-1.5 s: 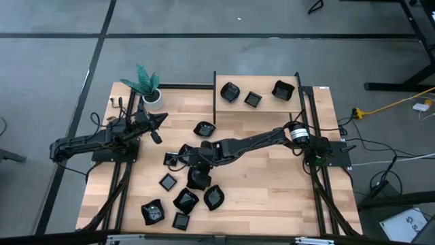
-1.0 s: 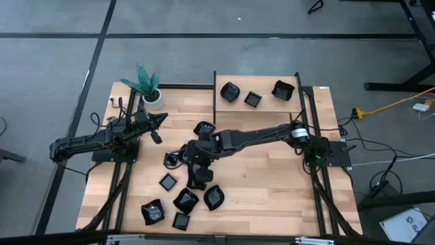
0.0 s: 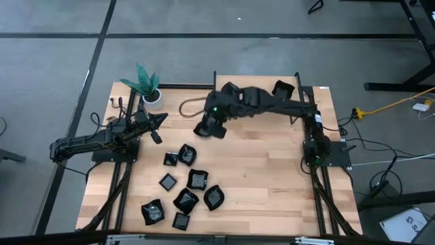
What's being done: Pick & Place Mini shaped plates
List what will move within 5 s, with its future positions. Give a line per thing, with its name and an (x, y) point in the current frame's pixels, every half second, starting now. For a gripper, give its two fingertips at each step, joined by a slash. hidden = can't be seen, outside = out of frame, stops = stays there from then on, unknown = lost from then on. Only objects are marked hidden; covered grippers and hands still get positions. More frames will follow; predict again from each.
robot's right gripper: (214, 112)/(214, 112) (227, 90)/(227, 90) (234, 74)/(234, 74) (235, 76)/(235, 76) (234, 75)/(234, 75) (234, 77)/(234, 76) (233, 78)/(233, 78) (234, 80)/(235, 78) (230, 91)/(231, 89) (223, 115)/(223, 114) (223, 139)/(223, 139)

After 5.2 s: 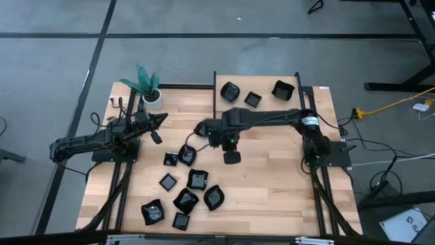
black wavy square mini plate: (198, 180) (198, 180) (198, 180) (198, 180) (198, 180) (198, 180) (198, 178) (198, 176) (198, 175) (202, 167) (207, 156)
robot's right gripper: (227, 151)/(227, 150) (232, 169)/(232, 169) (231, 172)/(231, 172) (221, 174)/(220, 172) (214, 178)/(212, 174) (209, 181)/(206, 177) (209, 182)/(206, 178) (208, 181)/(205, 177) (207, 177)/(207, 177) (210, 170)/(210, 170) (214, 162)/(214, 162)

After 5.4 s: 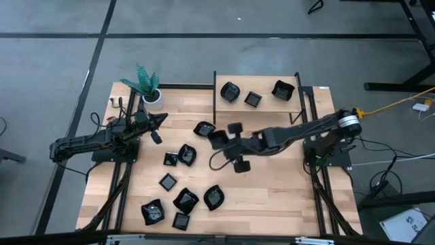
black wavy square mini plate: (218, 140) (239, 117) (258, 102) (273, 92) (281, 87) stops
robot's right gripper: (225, 147)/(225, 147) (244, 127)/(244, 127) (260, 113)/(260, 113) (274, 101)/(274, 101) (282, 96)/(283, 96) (286, 96)/(286, 95) (283, 96)/(284, 94) (279, 100)/(283, 96) (267, 106)/(271, 101) (251, 124)/(254, 119) (240, 138)/(242, 133)

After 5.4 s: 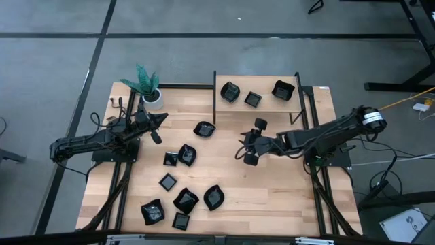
robot's right gripper: (239, 140)/(241, 134) (232, 145)/(233, 140) (230, 146)/(231, 140) (223, 151)/(222, 146) (212, 151)/(211, 146) (208, 151)/(207, 146) (208, 147)/(207, 142) (206, 142)/(206, 137) (206, 139)/(206, 134) (207, 137)/(207, 132) (206, 138)/(206, 137)

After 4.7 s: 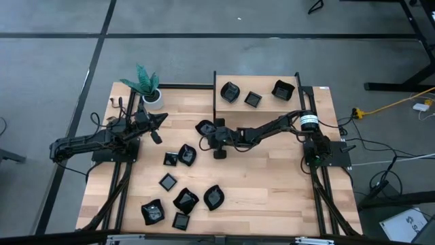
black leaf-shaped mini plate: (206, 128) (203, 132) (198, 143) (201, 145) (209, 137) (221, 117) (230, 98) (232, 91) stops
robot's right gripper: (207, 137)/(207, 135) (203, 140)/(203, 140) (198, 150)/(198, 149) (203, 152)/(203, 152) (210, 146)/(210, 146) (221, 125)/(221, 125) (228, 103)/(229, 103) (229, 94)/(229, 94) (226, 92)/(226, 92) (225, 93)/(228, 91) (221, 102)/(223, 96)

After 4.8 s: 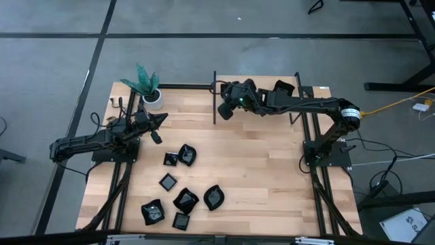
robot's right gripper: (224, 95)/(228, 91) (228, 101)/(228, 96) (234, 99)/(234, 94) (234, 99)/(234, 95) (233, 96)/(233, 96) (230, 90)/(230, 90) (229, 94)/(230, 94) (230, 95)/(231, 94) (229, 95)/(232, 93) (225, 104)/(230, 99) (216, 130)/(218, 122)

